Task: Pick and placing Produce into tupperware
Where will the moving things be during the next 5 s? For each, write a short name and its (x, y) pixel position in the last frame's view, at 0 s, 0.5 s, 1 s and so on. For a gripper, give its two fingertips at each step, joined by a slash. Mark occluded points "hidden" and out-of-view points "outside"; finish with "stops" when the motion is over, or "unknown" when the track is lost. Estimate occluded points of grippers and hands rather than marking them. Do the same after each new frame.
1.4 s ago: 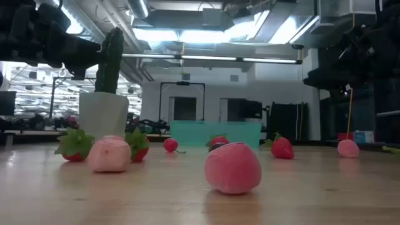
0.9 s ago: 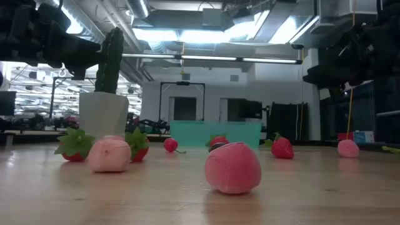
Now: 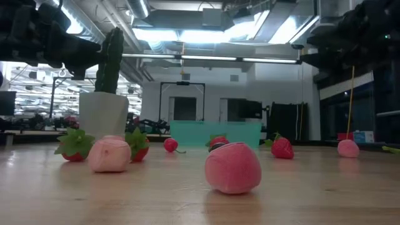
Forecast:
small pink plush peach: (348, 149) (348, 149) (348, 149) (348, 149) (348, 149) (348, 149) (348, 149) (348, 149) (339, 144) (296, 121) (256, 108)
robot's right gripper: (305, 44)/(299, 60) (311, 61)/(313, 78) (325, 104)/(339, 112) (327, 125)/(341, 130) (338, 147)/(352, 148) (336, 156)/(350, 156) (340, 157)/(353, 157) (343, 157)/(352, 157) (338, 156)/(345, 156) (285, 123)/(290, 125) (231, 80)/(235, 83)

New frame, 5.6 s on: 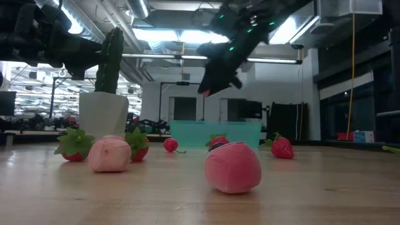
small pink plush peach: (207, 91) (215, 115) hidden hidden hidden hidden hidden hidden hidden hidden hidden
robot's right gripper: (199, 94)/(204, 97) (205, 119)/(208, 120) (224, 124)/(227, 125) (224, 134)/(227, 135) (225, 141)/(228, 141) (225, 143)/(229, 143) (225, 142)/(232, 142) (224, 114)/(231, 115) (244, 80)/(250, 83) (290, 68)/(294, 78) (301, 73)/(304, 87)

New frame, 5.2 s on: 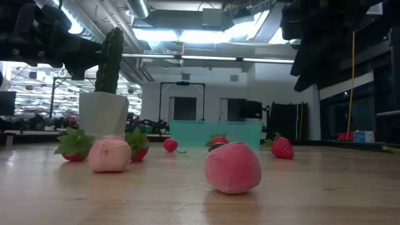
red toy strawberry: (281, 148) (281, 148) (281, 148) (281, 148) (281, 148) (281, 148) (281, 148) (265, 120) (231, 83) (223, 95) hidden
robot's right gripper: (292, 77)/(295, 92) (288, 87)/(291, 100) (284, 115)/(291, 126) (282, 140)/(296, 148) (267, 153)/(283, 156) (271, 155)/(284, 156) (273, 155)/(281, 156) (264, 131)/(270, 134) (217, 81)/(223, 85) (217, 96)/(222, 99) (208, 113)/(213, 115)

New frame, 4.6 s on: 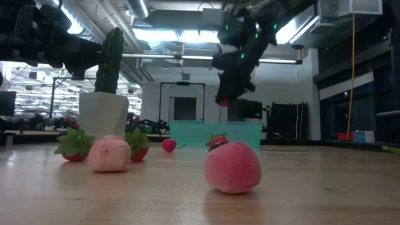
robot's right gripper: (217, 103)/(222, 106) (207, 115)/(211, 117) (209, 127)/(213, 129) (212, 137)/(216, 138) (209, 137)/(213, 138) (205, 129)/(211, 131) (199, 99)/(205, 104) (219, 73)/(224, 81) (232, 70)/(234, 81) (234, 68)/(234, 81) (227, 83)/(223, 97)

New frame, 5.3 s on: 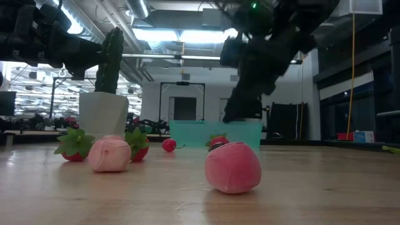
red toy strawberry: (219, 143) (219, 143) (219, 143) (219, 143) (219, 143) (216, 143) (213, 131) (216, 87) (220, 83) (224, 79) hidden
robot's right gripper: (226, 113)/(224, 123) (220, 134)/(221, 138) (215, 145)/(221, 144) (213, 152)/(221, 150) (215, 157)/(223, 155) (217, 157)/(221, 155) (211, 147)/(214, 146) (213, 87)/(217, 91) (216, 90)/(220, 94) (220, 83)/(224, 86) (220, 112)/(225, 114)

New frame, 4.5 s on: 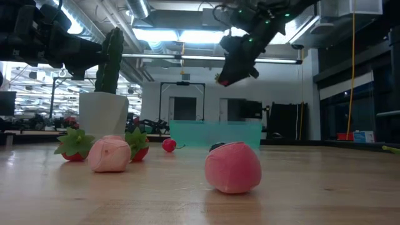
robot's right gripper: (220, 83)/(224, 86) (220, 112)/(225, 114) (220, 129)/(225, 131) (218, 134)/(222, 136) (212, 132)/(217, 134) (212, 129)/(218, 132) (215, 92)/(220, 96) (227, 66)/(229, 72) (238, 73)/(240, 78) (268, 66)/(267, 74) (326, 65)/(320, 79)

